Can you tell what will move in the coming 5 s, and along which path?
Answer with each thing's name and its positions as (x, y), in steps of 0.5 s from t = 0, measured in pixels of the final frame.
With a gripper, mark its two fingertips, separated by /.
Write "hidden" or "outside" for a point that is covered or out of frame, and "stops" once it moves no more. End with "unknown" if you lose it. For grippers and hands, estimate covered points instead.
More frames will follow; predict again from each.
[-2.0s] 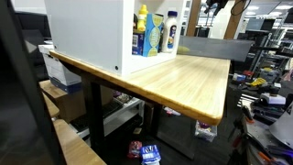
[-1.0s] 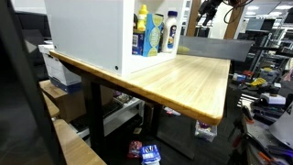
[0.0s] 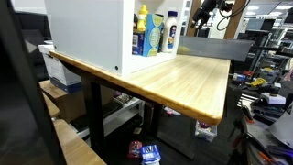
gripper: (198, 29)/(192, 28) (195, 35)/(190, 35) (197, 38)/(192, 36) (194, 38)/(191, 37) (192, 37)/(190, 35) (191, 36)/(190, 35) (191, 36)/(190, 35) (190, 36)/(189, 36) (187, 40)/(188, 42) (183, 42)/(187, 43) (180, 43)/(184, 44)

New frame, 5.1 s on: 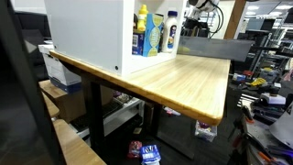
yellow toy banana: (180, 49) (180, 49) (180, 49) (180, 49) (180, 49) (181, 48) (184, 46) (187, 39) (189, 32) (192, 27) (195, 25)
gripper: (179, 43)/(183, 45) (178, 46)/(182, 48) (178, 46)/(182, 48) (177, 47)/(182, 50) (177, 49)/(180, 51) (177, 49)/(179, 50) (180, 48)/(181, 48) (184, 41)/(184, 41) (187, 35)/(186, 34) (190, 29)/(188, 28) (194, 28)/(192, 26)

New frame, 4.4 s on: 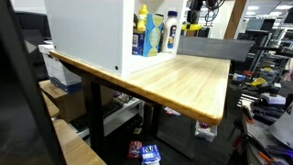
yellow toy banana: (191, 27) (194, 26) (197, 24) (199, 26) (203, 28) (205, 26) (205, 25) (209, 26) (211, 29) (210, 33) (208, 35)
gripper: (190, 30)/(188, 29) (193, 28)/(191, 26) (197, 28)/(195, 26) (200, 31)/(198, 29) (202, 32)/(201, 30) (204, 30)/(203, 28) (201, 29)/(202, 27) (203, 31)/(205, 29) (206, 34)/(208, 32) (204, 38)/(208, 36) (200, 40)/(204, 38)

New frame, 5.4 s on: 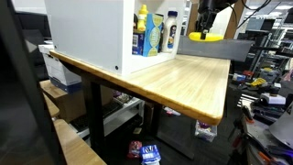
yellow toy banana: (206, 37) (203, 41) (201, 44) (198, 47) (194, 50) (194, 52) (193, 53) stops
gripper: (198, 41)/(203, 40) (199, 43)/(203, 42) (194, 47)/(197, 47) (188, 51)/(189, 52) (189, 51)/(190, 53) (195, 52)/(196, 53) (193, 53)/(193, 53) (191, 55)/(191, 56) (192, 51)/(193, 53) (195, 47)/(195, 48) (198, 51)/(197, 51)

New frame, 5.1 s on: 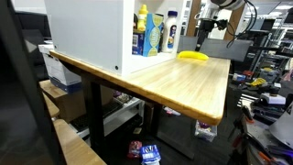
yellow toy banana: (193, 55) (193, 55) (193, 55) (193, 55) (194, 55) (195, 55) (195, 56) (192, 56) (190, 58) stops
gripper: (198, 51)/(197, 51) (199, 51)/(200, 53) (201, 53)/(202, 56) (199, 54)/(200, 57) (199, 57)/(199, 59) (199, 58)/(200, 59) (198, 57)/(200, 58) (193, 57)/(196, 59) (190, 59)/(194, 61) stops

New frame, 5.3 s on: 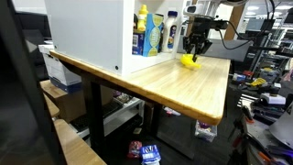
gripper: (187, 60)/(193, 62) (188, 61)/(194, 63) (189, 62)/(195, 64) (188, 63)/(197, 65) (191, 57)/(206, 59) (199, 47)/(213, 48) (200, 42)/(208, 43) (201, 43)/(202, 42) (202, 46)/(199, 45) (204, 48)/(201, 48) (204, 48)/(201, 48)

